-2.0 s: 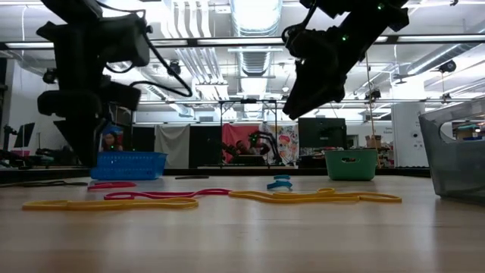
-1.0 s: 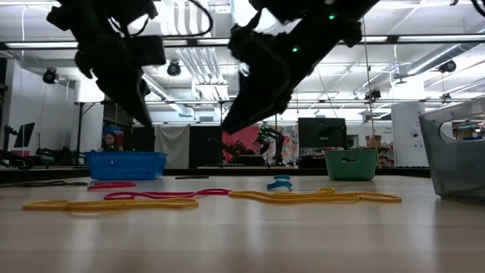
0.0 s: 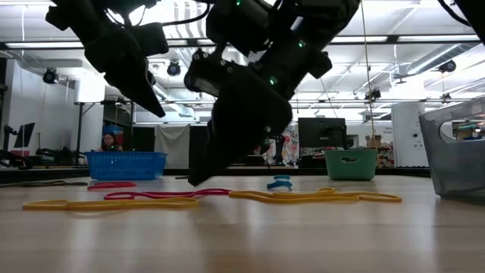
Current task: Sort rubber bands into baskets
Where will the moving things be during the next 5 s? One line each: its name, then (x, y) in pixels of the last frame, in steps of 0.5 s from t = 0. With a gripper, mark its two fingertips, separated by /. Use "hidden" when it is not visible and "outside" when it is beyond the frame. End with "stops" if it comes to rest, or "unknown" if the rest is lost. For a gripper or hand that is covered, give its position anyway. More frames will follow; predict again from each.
long pink rubber band: (168, 194) (169, 194) (171, 185) (178, 160) (188, 132) (179, 112) (182, 121) (172, 118) (156, 120) (138, 136) (131, 149)
robot's left gripper: (163, 115)/(161, 113) (164, 115)/(162, 113) (173, 108)/(172, 105) (187, 93)/(186, 89) (186, 85)/(182, 77) (190, 98)/(184, 89) (190, 100)/(190, 100) (195, 84)/(195, 84) (165, 83)/(165, 83) (138, 111)/(138, 111) (135, 132)/(135, 132)
robot's right gripper: (193, 185)/(193, 182) (201, 211)/(199, 206) (200, 194)/(200, 194) (203, 114)/(203, 114) (197, 84)/(197, 84) (189, 65)/(189, 65) (191, 68)/(192, 67) (200, 72)/(205, 71) (213, 55)/(220, 56) (221, 71)/(227, 72) (221, 72)/(227, 73)

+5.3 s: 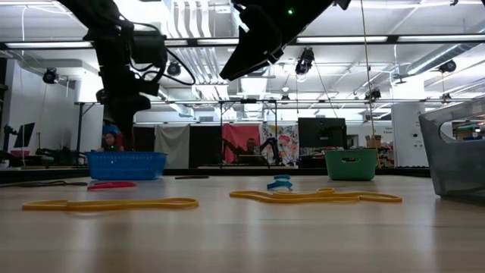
blue rubber band: (280, 186) (280, 186) (280, 186) (280, 186) (280, 186) (280, 186) (254, 165) (213, 111) (188, 73) (189, 75) (185, 77)
robot's left gripper: (127, 137)/(127, 137) (128, 137)/(132, 139) (153, 125)/(157, 126) (144, 78)/(135, 73) (145, 62)/(135, 57) (147, 59)/(138, 53) (155, 69)/(146, 66) (170, 80)/(161, 81) (181, 77)/(173, 80) (187, 67)/(179, 70) (181, 71)/(181, 71)
robot's right gripper: (223, 76)/(229, 76) (224, 79)/(231, 80) (234, 98)/(242, 98) (262, 137)/(267, 135) (271, 160)/(273, 155) (280, 198)/(280, 192) (264, 182)/(264, 182) (190, 82)/(190, 82) (177, 53)/(177, 54) (178, 57)/(178, 57) (179, 61)/(179, 61)

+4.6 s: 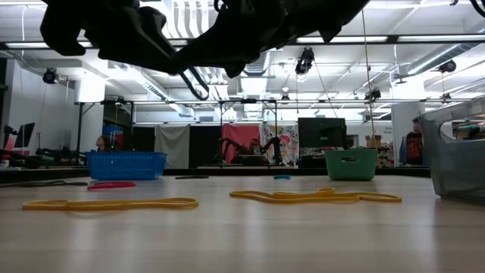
blue rubber band: (189, 75) (184, 78) (152, 86) (61, 100) hidden hidden hidden hidden hidden hidden hidden
robot's left gripper: (186, 67)/(179, 70) (180, 73)/(180, 73) (160, 88)/(160, 88) (53, 94)/(53, 94) outside outside outside outside outside (76, 26)/(62, 20) (158, 33)/(149, 31)
robot's right gripper: (178, 58)/(178, 58) (179, 63)/(180, 63) (182, 65)/(185, 71) (188, 77)/(192, 84) (190, 82)/(193, 88) (190, 82)/(193, 88) (190, 83)/(194, 89) (190, 83)/(194, 89) (191, 84)/(194, 90) (199, 98)/(202, 102) (219, 98)/(219, 102)

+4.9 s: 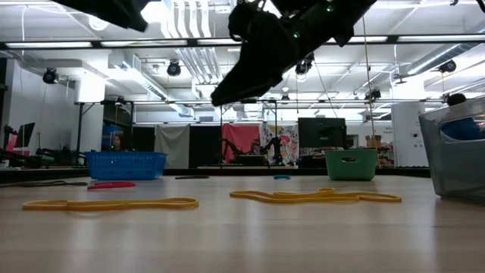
robot's left gripper: (146, 28)/(135, 25) (187, 58)/(181, 57) (162, 38)/(158, 36) (147, 40)/(144, 38) (131, 35)/(128, 32) (127, 42)/(124, 40) (141, 61)/(140, 58) (176, 86)/(177, 85) (198, 123)/(199, 123) (201, 152)/(204, 154) (198, 170)/(203, 173)
robot's right gripper: (213, 98)/(215, 102) (226, 99)/(228, 104) (223, 94)/(225, 99) (224, 100)/(228, 103) (221, 89)/(229, 94) (222, 93)/(230, 96) (252, 87)/(258, 89) (269, 69)/(274, 72) (283, 79)/(286, 81) (294, 68)/(297, 72) (298, 67)/(302, 72)

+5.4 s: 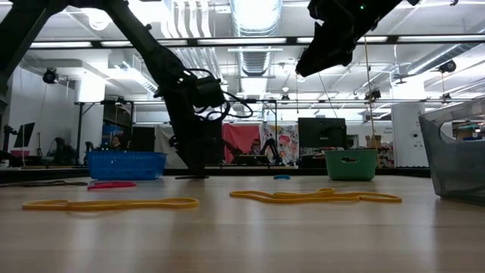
black rubber band: (192, 177) (205, 168) (228, 123) (241, 104) (235, 95) (228, 84) (220, 80) (226, 83) (243, 105) (366, 69) hidden
robot's left gripper: (196, 178)/(200, 181) (206, 172)/(206, 172) (228, 109)/(228, 109) (239, 86)/(239, 86) (234, 82)/(234, 82) (226, 66)/(226, 66) (228, 56)/(228, 56) (227, 59)/(226, 58) (220, 80)/(220, 74) (218, 68)/(217, 62) (218, 68)/(218, 62)
robot's right gripper: (298, 67)/(302, 72) (298, 70)/(302, 74) (281, 75)/(284, 79) (252, 80)/(255, 84) (244, 91)/(248, 94) (219, 79)/(224, 83) (209, 72)/(215, 77) (213, 81)/(213, 81) (240, 95)/(240, 95) (393, 41)/(393, 41) outside

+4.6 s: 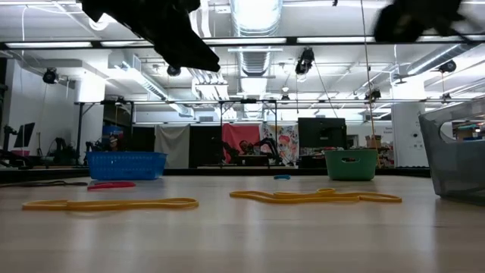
robot's left gripper: (218, 68)/(217, 62) (218, 68)/(218, 62) (218, 69)/(218, 62) (218, 68)/(217, 61) (208, 71)/(204, 62) (201, 84)/(194, 75) (203, 80)/(197, 71) (203, 81)/(198, 74) (189, 56)/(185, 55) (182, 75)/(177, 75) (153, 109)/(155, 108)
robot's right gripper: (454, 28)/(454, 28) outside outside (398, 71)/(392, 76) (290, 35)/(285, 40) (276, 40)/(273, 44) (302, 4)/(297, 13) (296, 14)/(293, 21) (287, 29)/(287, 34) (284, 40)/(286, 44) (283, 44)/(286, 49)

